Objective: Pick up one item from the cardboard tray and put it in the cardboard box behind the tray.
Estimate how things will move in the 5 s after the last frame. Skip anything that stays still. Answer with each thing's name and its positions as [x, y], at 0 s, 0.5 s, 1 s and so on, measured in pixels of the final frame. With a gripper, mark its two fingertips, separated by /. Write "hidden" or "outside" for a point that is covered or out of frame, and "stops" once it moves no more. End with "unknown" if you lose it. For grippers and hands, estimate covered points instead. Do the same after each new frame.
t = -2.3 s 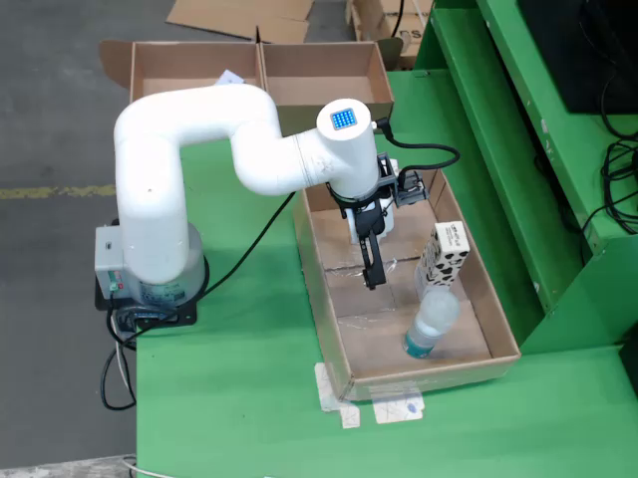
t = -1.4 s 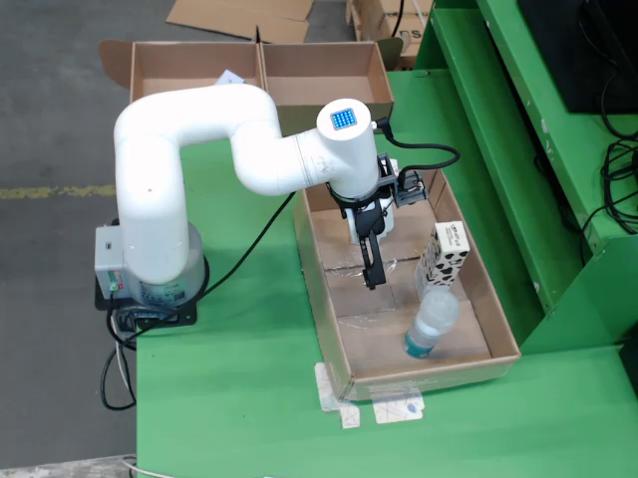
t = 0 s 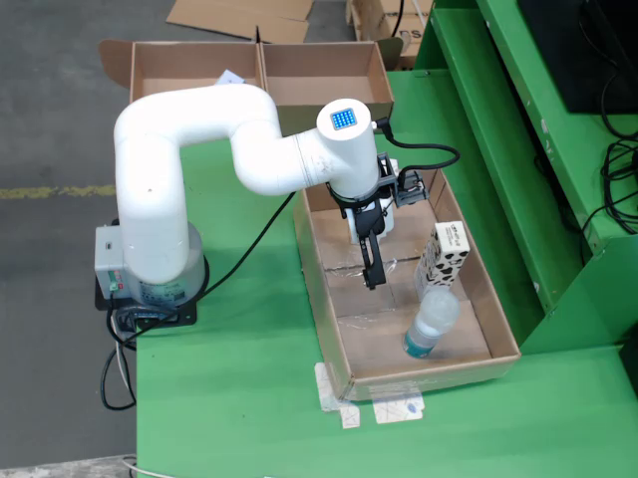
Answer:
black two-finger gripper: [371, 287]/[345, 217] [370, 287]/[344, 217] [369, 288]/[343, 217] [366, 282]/[339, 212] [361, 266]/[333, 197] [358, 258]/[331, 190] [358, 251]/[332, 184] [358, 242]/[333, 174] [359, 233]/[334, 165] [359, 224]/[334, 158] [360, 216]/[334, 150]

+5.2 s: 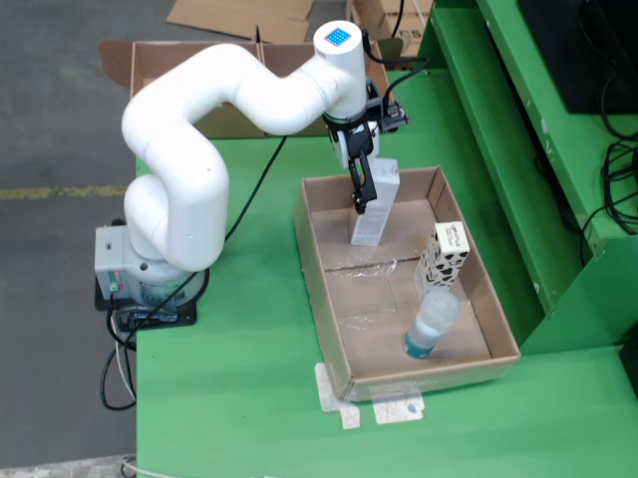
black two-finger gripper: [360, 212]/[334, 147] [363, 204]/[337, 140] [368, 204]/[343, 140] [374, 206]/[349, 142] [380, 206]/[354, 143] [384, 206]/[359, 143] [389, 206]/[363, 143] [390, 207]/[364, 144] [390, 210]/[365, 148] [389, 213]/[364, 150] [387, 216]/[362, 153]

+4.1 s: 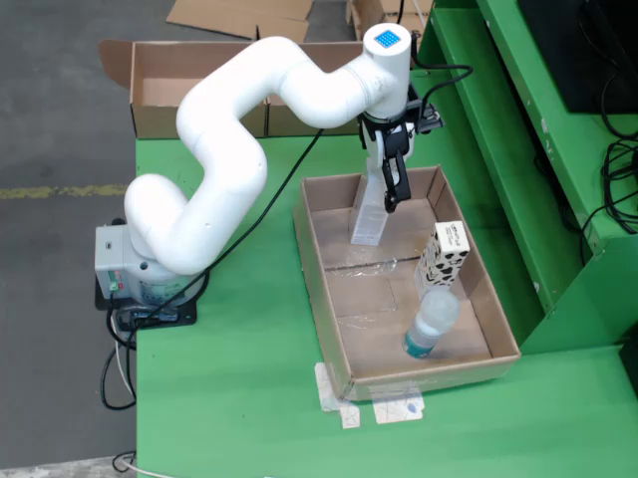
tall white carton: [374, 202] [374, 202] [374, 202] [373, 202] [372, 202] [372, 202] [372, 202] [372, 200] [373, 195] [373, 195] [380, 186]
black two-finger gripper: [390, 211]/[365, 148] [388, 214]/[363, 151] [387, 216]/[362, 153] [383, 211]/[366, 167] [381, 207]/[370, 178] [381, 207]/[370, 178] [381, 207]/[370, 178] [381, 205]/[370, 176] [380, 198]/[369, 170] [379, 197]/[368, 169] [385, 189]/[374, 162]

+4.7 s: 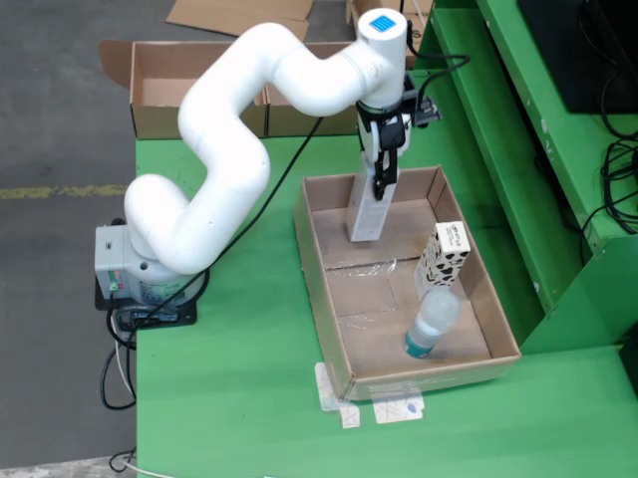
tall white carton: [372, 196] [386, 179] [400, 162] [415, 145] [413, 136] [413, 120] [409, 97] [392, 89] [374, 81] [363, 70] [361, 56]
black two-finger gripper: [378, 198]/[367, 170] [390, 183]/[378, 156] [403, 167]/[390, 141] [416, 151]/[402, 126] [415, 141]/[401, 117] [415, 124]/[399, 102] [413, 100]/[394, 81] [397, 90]/[378, 73] [381, 80]/[361, 65] [371, 68]/[350, 55] [368, 55]/[347, 42]

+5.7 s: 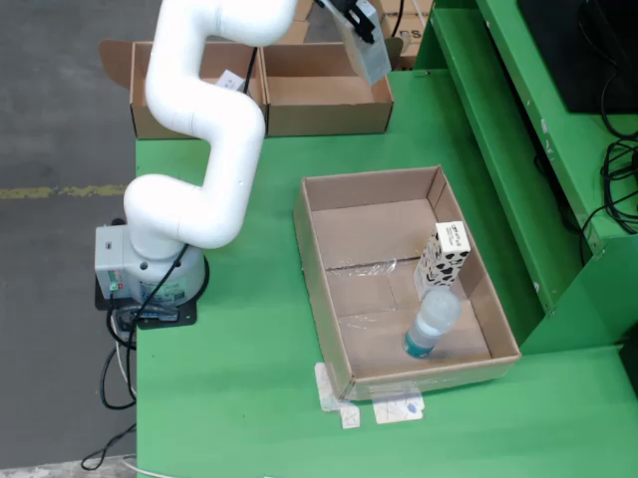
tall white carton: [363, 44] [359, 39] [345, 41] [331, 42] [326, 38] [328, 31] [331, 24] [324, 42] [324, 54] [319, 73] [315, 81]
black two-finger gripper: [370, 43]/[349, 30] [367, 37]/[346, 25] [354, 38]/[332, 27] [341, 39]/[318, 28] [337, 34]/[313, 25] [338, 27]/[314, 17] [340, 19]/[316, 10] [334, 38]/[311, 29] [335, 52]/[312, 42] [331, 75]/[308, 63] [328, 86]/[305, 73]

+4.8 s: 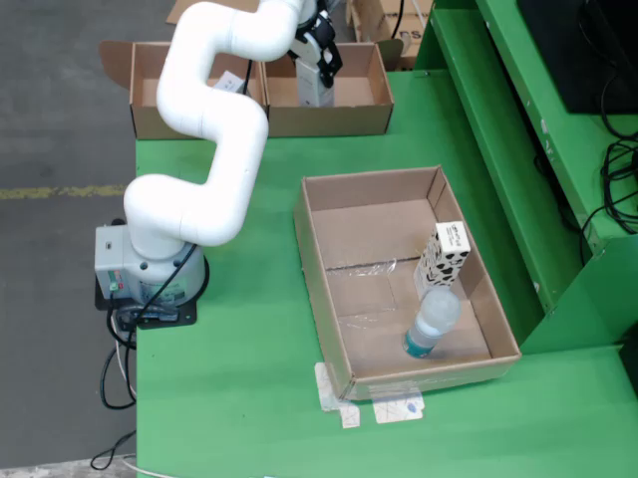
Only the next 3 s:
black two-finger gripper: [328, 86]/[305, 73] [329, 88]/[306, 75] [329, 88]/[306, 75] [330, 88]/[304, 73] [335, 89]/[298, 69] [342, 91]/[288, 61] [344, 91]/[286, 59]

